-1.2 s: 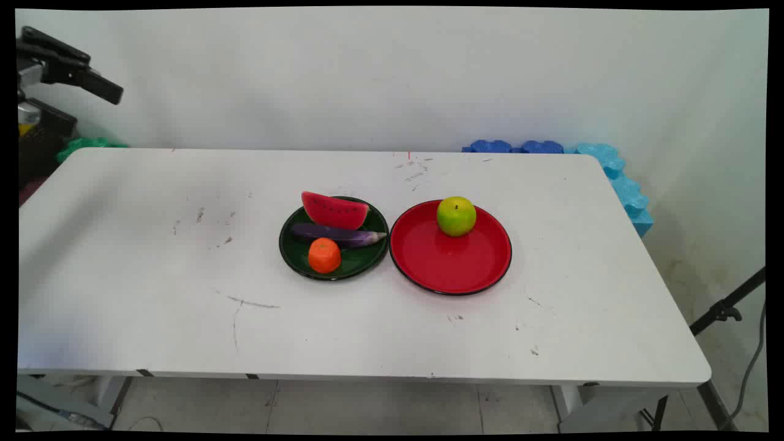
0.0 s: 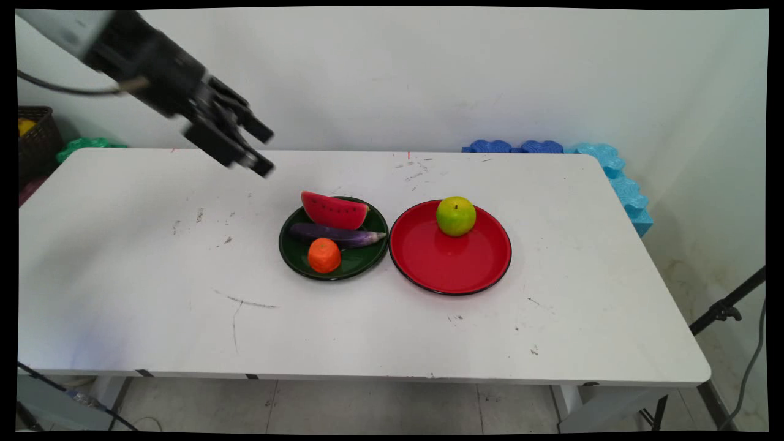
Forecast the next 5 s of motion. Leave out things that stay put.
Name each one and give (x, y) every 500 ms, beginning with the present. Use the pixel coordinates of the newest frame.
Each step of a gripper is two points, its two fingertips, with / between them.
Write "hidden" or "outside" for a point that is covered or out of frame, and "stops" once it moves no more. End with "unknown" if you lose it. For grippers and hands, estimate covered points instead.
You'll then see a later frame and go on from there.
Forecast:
orange tangerine: (325, 255) (325, 255) (325, 255) (325, 255) (325, 255) (328, 254) (331, 249) (345, 242) (362, 245) (373, 265) (383, 280)
black robot gripper: (268, 170)/(270, 136) (295, 216)/(293, 187) (319, 257)/(316, 232) (331, 260)/(329, 238) (336, 258)/(334, 236) (340, 257)/(339, 238) (342, 252)/(341, 237) (356, 246)/(354, 231) (371, 252)/(370, 235) (380, 276)/(381, 254) (384, 294)/(389, 268)

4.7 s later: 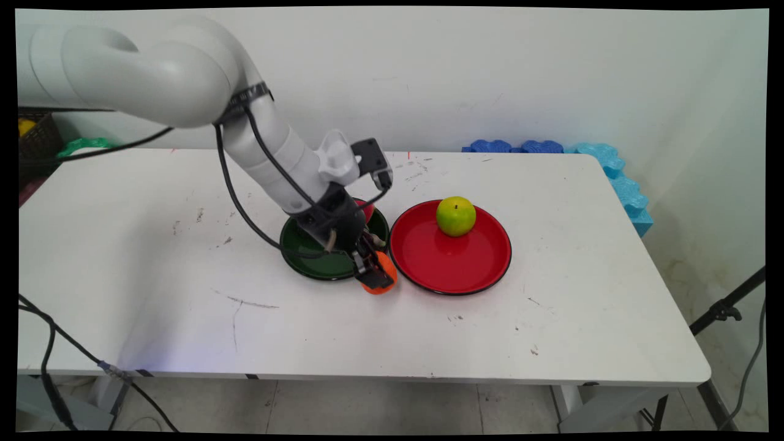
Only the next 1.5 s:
orange tangerine: (377, 273) (385, 283) (386, 288) (385, 292)
black robot gripper: (382, 285)/(385, 261) (384, 297)/(390, 271) (383, 303)/(391, 275) (380, 307)/(392, 277)

